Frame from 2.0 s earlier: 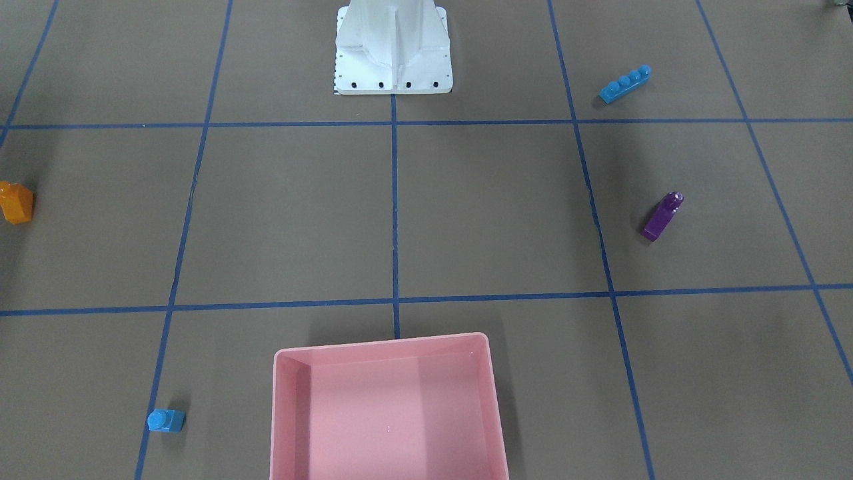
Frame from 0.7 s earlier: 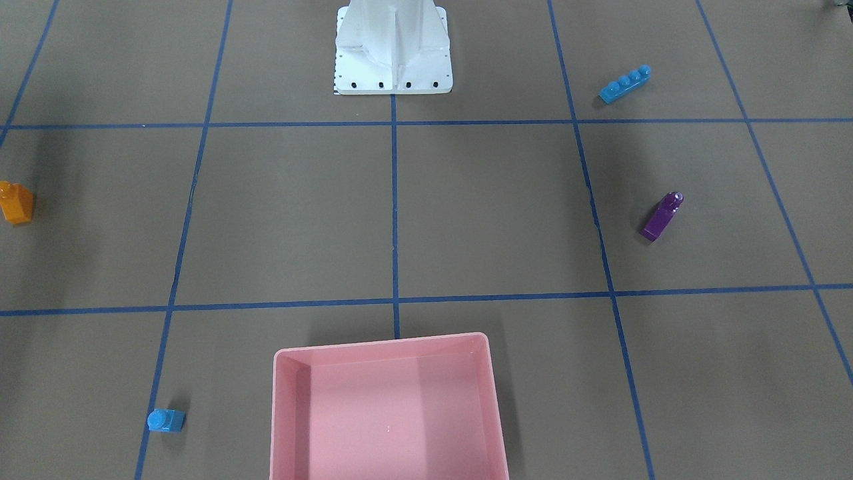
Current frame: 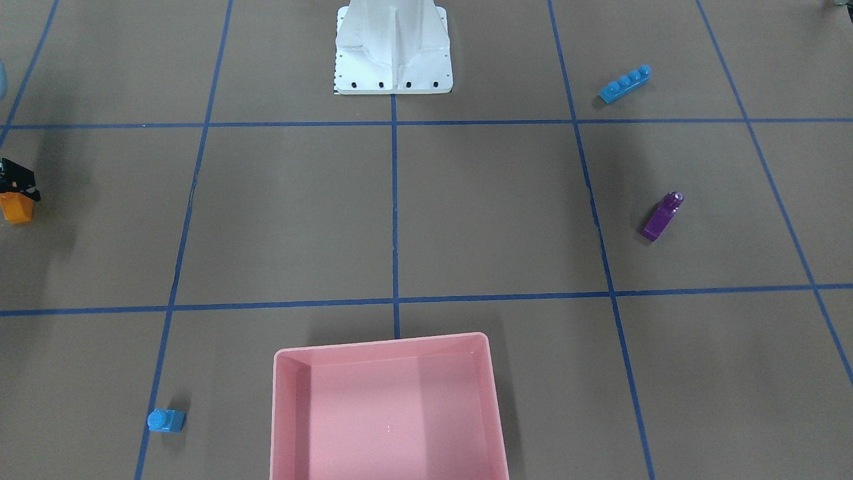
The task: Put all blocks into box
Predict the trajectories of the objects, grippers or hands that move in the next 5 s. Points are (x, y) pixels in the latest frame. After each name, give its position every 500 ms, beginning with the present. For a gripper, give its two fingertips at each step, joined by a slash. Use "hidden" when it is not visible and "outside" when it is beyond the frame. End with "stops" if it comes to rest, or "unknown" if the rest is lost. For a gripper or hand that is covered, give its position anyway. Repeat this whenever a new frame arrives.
orange block: (15, 203) (15, 203) hidden hidden hidden hidden (57, 250) (132, 290) (206, 330) (254, 358) (277, 375)
robot's left gripper: outside outside outside outside outside/(831, 208) (783, 211)/(731, 195) (710, 212)/(665, 196) (691, 223)/(648, 207) (683, 222)/(645, 207) (675, 220)/(649, 210) (669, 214)/(653, 207)
robot's right gripper: (35, 200)/outside (34, 187)/outside (32, 192)/(1, 200) (20, 196)/(2, 201) outside outside (76, 235)/(53, 236) (168, 277)/(143, 278) (237, 315)/(213, 317) (270, 342)/(246, 344) (290, 357)/(266, 361)

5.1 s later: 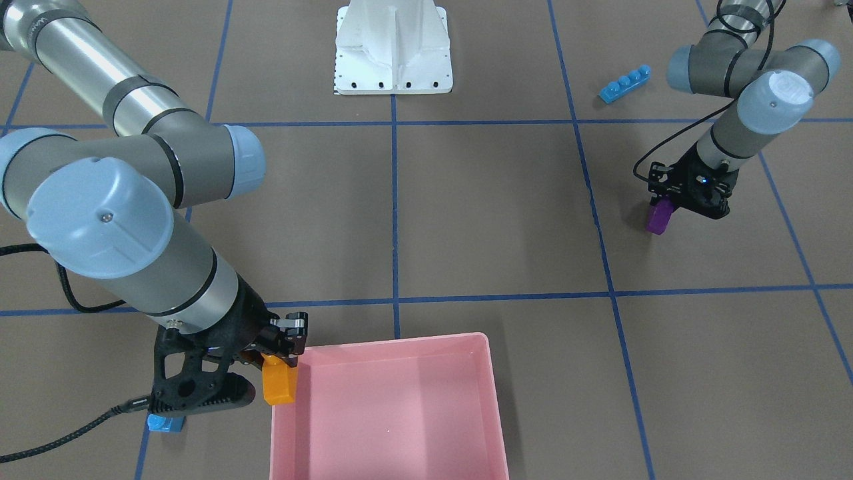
orange block: (280, 377) (303, 407) (327, 437) (337, 451) stops
purple block: (660, 213) (655, 208) (651, 202) (606, 241) (534, 310) (499, 350) (464, 390) (440, 411) stops
small blue block: (165, 421) (165, 421) (165, 421) (165, 421) (165, 421) (165, 421) (165, 421) (161, 423) (176, 421) (234, 408) (291, 396)
robot's left gripper: (669, 211)/(653, 205) (676, 185)/(659, 179) (677, 184)/(659, 178) (608, 225)/(587, 221) (537, 313)/(515, 311) (487, 377)/(464, 377) (461, 394)/(438, 394) (449, 393)/(426, 393) (457, 385)/(410, 385) (487, 365)/(425, 368) (597, 270)/(536, 264)
robot's right gripper: (293, 360)/(269, 364) (333, 395)/(309, 400) (350, 406)/(293, 414) (244, 393)/(168, 408) (140, 403)/(67, 428) (142, 410)/(75, 433) (189, 413)/(128, 427) (185, 412)/(138, 422) (165, 426)/(141, 430) (184, 429)/(157, 433) (303, 389)/(277, 390)

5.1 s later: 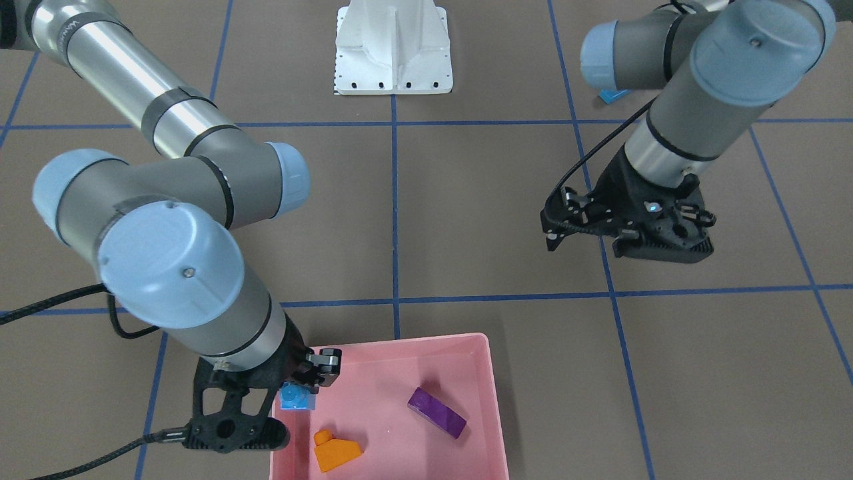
small blue block: (297, 395) hidden hidden hidden hidden (367, 401) stops
robot's left gripper: (609, 257)/(549, 251) (695, 157)/(640, 148) (688, 112)/(641, 102) (662, 81)/(621, 68) (642, 84)/(604, 72) (638, 90)/(601, 78) (639, 91)/(603, 79) (640, 93)/(606, 82) (628, 91)/(610, 84) (620, 77)/(605, 72) (624, 60)/(609, 55)
robot's right gripper: (311, 388)/(286, 388) (355, 408)/(331, 407) (355, 420)/(331, 419) (358, 423)/(334, 422) (361, 421)/(336, 420) (375, 424)/(315, 421) (371, 431)/(302, 428) (354, 387)/(275, 383) (275, 348)/(179, 348) (123, 306)/(1, 315) (3, 224)/outside

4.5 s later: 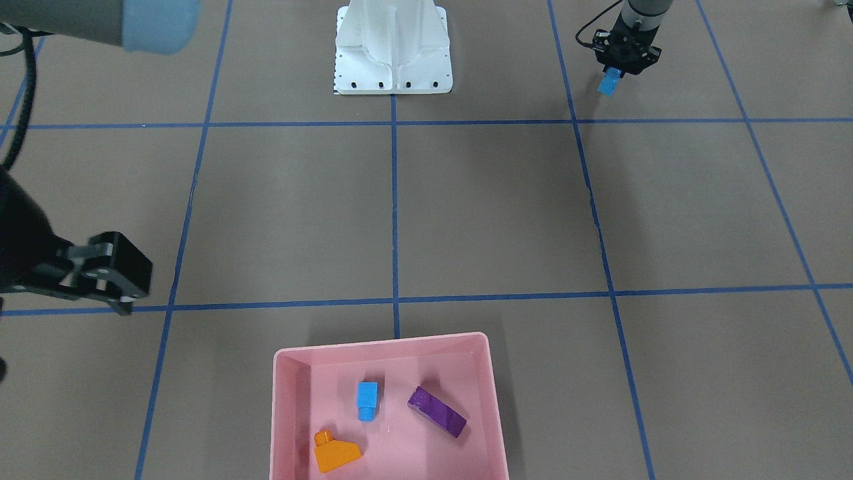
small blue block: (367, 401) (367, 401) (367, 401) (367, 401) (367, 401) (367, 401) (367, 401) (367, 401) (365, 401) (345, 399) (326, 398)
long blue block: (610, 79) (611, 86) (607, 101) (548, 208) (489, 314) (442, 388) (415, 403) (407, 413) (404, 420) (390, 423) (376, 426)
robot's left gripper: (620, 77)/(605, 72) (624, 60)/(609, 55) (615, 97)/(597, 93) (587, 182)/(564, 180) (508, 315)/(482, 314) (450, 392)/(424, 392) (424, 403)/(398, 403) (411, 403)/(386, 402) (420, 415)/(385, 417) (430, 411)/(363, 413) (425, 406)/(359, 409)
robot's right gripper: (120, 304)/outside (2, 223)/outside outside outside outside outside outside outside outside outside outside

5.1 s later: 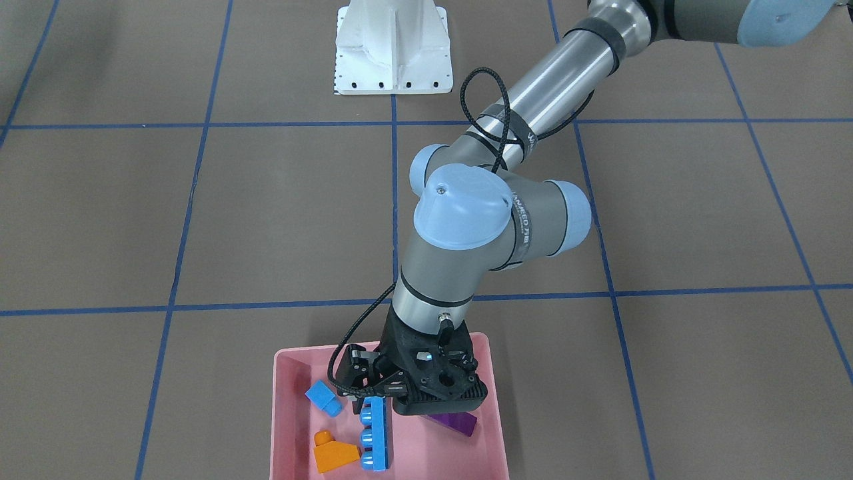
orange block: (336, 452) (336, 452) (336, 452) (336, 452) (336, 452) (334, 459) (331, 471) stops
green block: hidden hidden hidden hidden (166, 359) (264, 393) (322, 402) (339, 404) stops
robot's left gripper: (425, 405)/(359, 408) (445, 368)/(381, 375) (540, 304)/(476, 307) (676, 256)/(616, 255) (797, 240)/(734, 231) outside/(813, 225) outside outside outside outside outside
robot's right gripper: outside outside outside outside (173, 362)/(148, 365) (291, 411)/(269, 414) (336, 418)/(294, 423) (281, 393)/(198, 409) (37, 321)/outside outside outside

